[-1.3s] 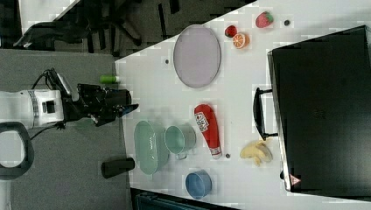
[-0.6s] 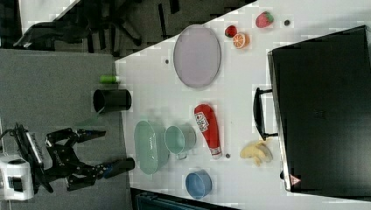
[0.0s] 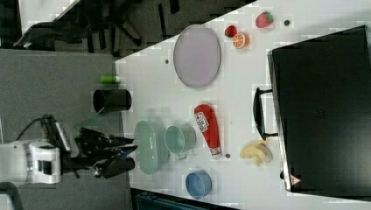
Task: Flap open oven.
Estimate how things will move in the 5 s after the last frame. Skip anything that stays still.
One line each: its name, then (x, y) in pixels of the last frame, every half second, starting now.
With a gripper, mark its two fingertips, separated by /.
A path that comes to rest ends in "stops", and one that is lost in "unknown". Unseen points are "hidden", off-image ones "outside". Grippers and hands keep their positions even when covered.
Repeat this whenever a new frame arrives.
oven door with black handle: (271, 113) (271, 113) (271, 113) (271, 113) (270, 113) (270, 113) (269, 113) (267, 112) (263, 112) stops
robot gripper: (137, 147)/(134, 140) (163, 150)/(160, 144) (198, 142)/(195, 137) (237, 129)/(233, 125) (259, 122)/(256, 119) (265, 121)/(262, 118) (270, 120)/(268, 118) (267, 120)/(264, 117) (257, 119)/(255, 116) (251, 119)/(248, 116) (237, 112)/(234, 110)

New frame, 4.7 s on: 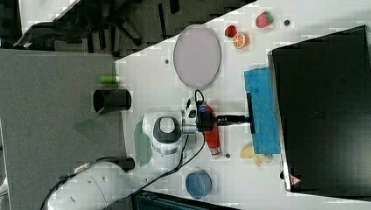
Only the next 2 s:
robot gripper: (253, 121)/(250, 118) (224, 106)/(221, 103) (195, 93)/(191, 89) (161, 109)/(158, 105) (138, 121)/(135, 115)

